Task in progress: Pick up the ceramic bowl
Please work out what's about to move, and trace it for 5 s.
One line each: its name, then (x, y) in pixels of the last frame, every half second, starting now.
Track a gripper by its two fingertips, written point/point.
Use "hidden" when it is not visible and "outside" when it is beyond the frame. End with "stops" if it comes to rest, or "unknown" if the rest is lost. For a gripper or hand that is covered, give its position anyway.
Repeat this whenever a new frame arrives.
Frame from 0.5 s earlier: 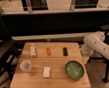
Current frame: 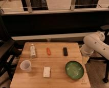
robot's right gripper: (84, 63)/(81, 51) (84, 63)/(81, 51) (84, 63)/(81, 51) (85, 64)/(82, 52) (89, 67)/(84, 54) (89, 69)/(84, 57) (89, 71)/(83, 59) (89, 72)/(83, 61) (89, 73)/(82, 62) (87, 71)/(81, 60) (80, 67)/(72, 57)

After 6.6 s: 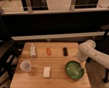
green ceramic bowl: (75, 70) (75, 70) (75, 70) (75, 70) (75, 70) (75, 70) (75, 70) (74, 69) (74, 69) (73, 68) (73, 67)
robot's right gripper: (83, 68)/(75, 58) (86, 69)/(77, 59) (87, 70)/(77, 61) (89, 72)/(76, 67) (88, 72)/(76, 67) (88, 72)/(76, 67) (87, 72)/(75, 67) (87, 72)/(75, 67) stops

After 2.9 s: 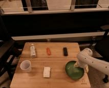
green ceramic bowl: (75, 70) (74, 70) (74, 69) (73, 68) (73, 67) (73, 66) (72, 66) (72, 65) (71, 64) (71, 63) (71, 62)
robot's right gripper: (87, 72)/(75, 67) (87, 72)/(75, 67) (87, 72)/(75, 67) (86, 72)/(75, 67) (86, 72)/(75, 67) (86, 72)/(75, 67) (82, 71)/(77, 69) (78, 71)/(77, 70) (81, 69)/(77, 68) (80, 66)/(77, 65) (80, 63)/(79, 63)

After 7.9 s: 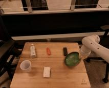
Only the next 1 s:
green ceramic bowl: (73, 59) (73, 59) (69, 58)
robot's right gripper: (82, 59)/(81, 59) (82, 59)/(81, 59) (78, 57)/(77, 57)

